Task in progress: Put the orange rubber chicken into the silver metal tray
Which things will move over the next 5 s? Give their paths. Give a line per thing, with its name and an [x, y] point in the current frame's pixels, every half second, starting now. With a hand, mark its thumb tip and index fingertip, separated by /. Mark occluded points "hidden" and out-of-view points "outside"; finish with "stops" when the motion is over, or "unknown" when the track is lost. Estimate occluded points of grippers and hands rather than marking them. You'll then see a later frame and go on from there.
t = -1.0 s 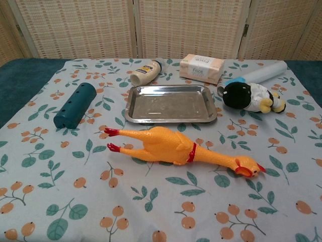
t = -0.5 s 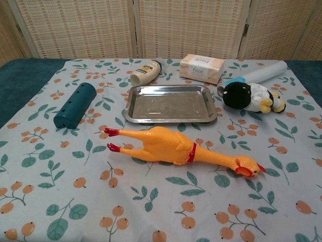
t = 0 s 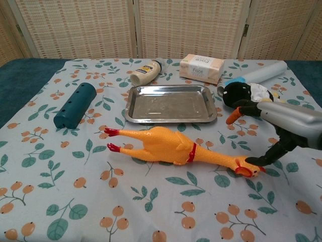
orange rubber chicken: [180, 150] [180, 150] [179, 143] [165, 112] [143, 104] [124, 105] [115, 104] [119, 104] [126, 108] [128, 105] [130, 104]
left robot hand: outside outside outside outside [36, 130]/[61, 82] [60, 125]/[82, 81] [72, 121]/[88, 85] [81, 114]/[88, 85] [87, 119]/[94, 88] [94, 133]/[112, 84] [100, 128]/[116, 82]
right robot hand: [246, 160]/[228, 123] [211, 175]/[202, 147] [204, 155]/[209, 142] [192, 121]/[198, 107] [170, 112]/[176, 98] [152, 114]/[159, 101] [143, 116]/[150, 103] [145, 118]/[152, 105] [150, 118]/[155, 105] [150, 120]/[156, 106] [150, 120]/[157, 107]

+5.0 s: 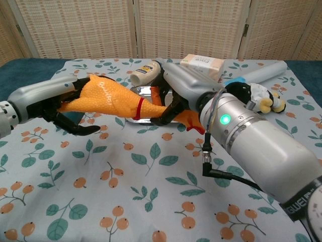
orange rubber chicken: [130, 104] [131, 106] [134, 109] [142, 111] [167, 96] [185, 87] [183, 89] [174, 83] [173, 89] [175, 87] [181, 95]
left robot hand: [100, 128]/[116, 82] [103, 119]/[104, 86] [103, 127]/[99, 90] [104, 127]/[119, 81] [56, 102]/[73, 57] [8, 108]/[29, 58] [7, 112]/[30, 63] [10, 113]/[32, 66] [8, 116]/[32, 69] [8, 115]/[32, 70] [7, 116]/[30, 71]
right robot hand: [150, 120]/[157, 107] [153, 120]/[159, 107] [156, 121]/[162, 108] [162, 121]/[169, 108] [186, 105]/[193, 93] [204, 94]/[209, 84] [201, 97]/[206, 88] [190, 93]/[197, 84] [188, 97]/[193, 82] [189, 99]/[187, 57] [191, 108]/[184, 65]

